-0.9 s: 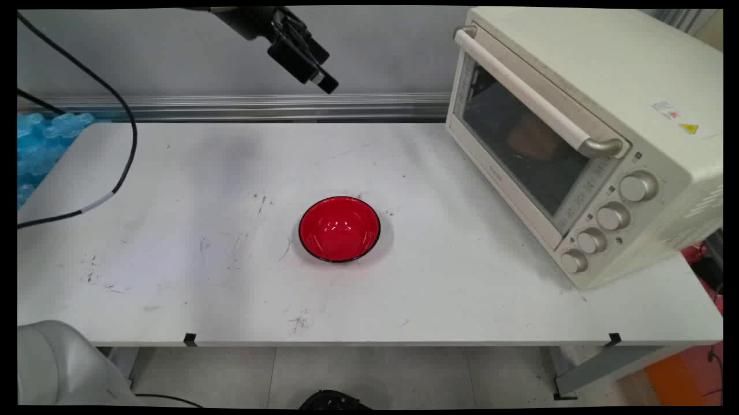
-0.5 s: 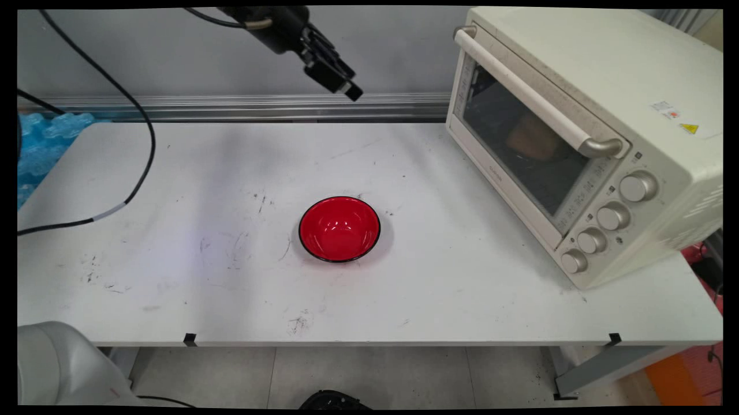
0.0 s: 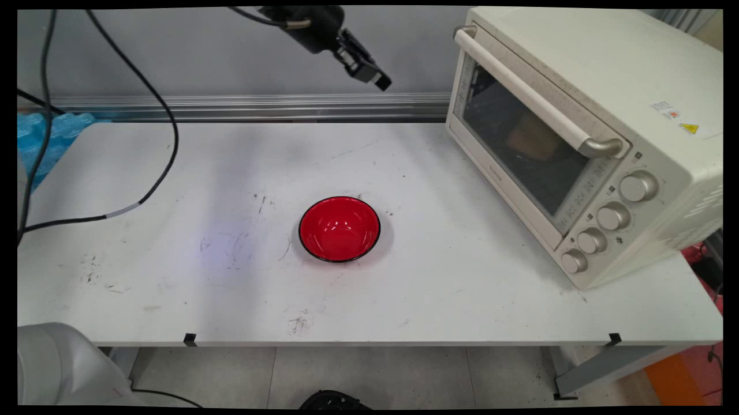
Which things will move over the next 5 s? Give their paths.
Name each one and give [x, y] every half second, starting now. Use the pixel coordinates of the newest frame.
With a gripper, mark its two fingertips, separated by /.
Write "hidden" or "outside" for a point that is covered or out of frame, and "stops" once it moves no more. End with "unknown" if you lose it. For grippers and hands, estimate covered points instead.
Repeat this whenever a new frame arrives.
black robot gripper: [387, 86]/[381, 80] [420, 74]/[418, 70] [451, 56]/[452, 55] [481, 42]/[476, 48] [496, 40]/[488, 47] [505, 43]/[495, 53] [509, 52]/[499, 59] [509, 56]/[500, 63] [505, 61]/[496, 68] [500, 67]/[491, 72] [494, 73]/[485, 78]

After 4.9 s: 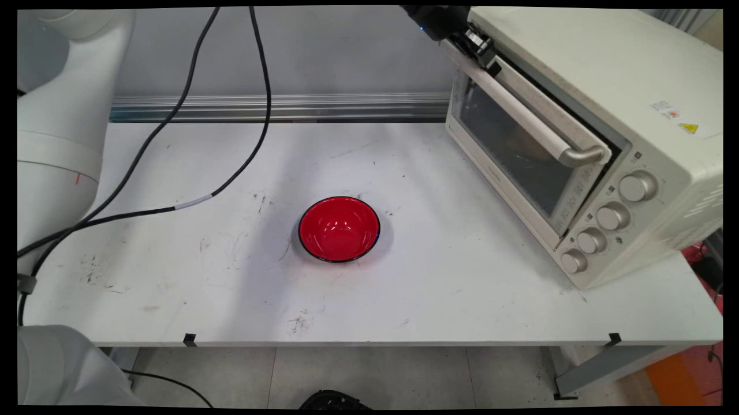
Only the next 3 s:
glass oven door with handle: [516, 135] [507, 140] [499, 144] [488, 151] [475, 160] [467, 169] [464, 174]
black robot gripper: [497, 71]/[487, 76] [481, 84]/[472, 88] [464, 97]/[457, 100] [448, 112]/[441, 115] [430, 130]/[424, 132] [416, 146]/[411, 145] [409, 153]/[404, 152]

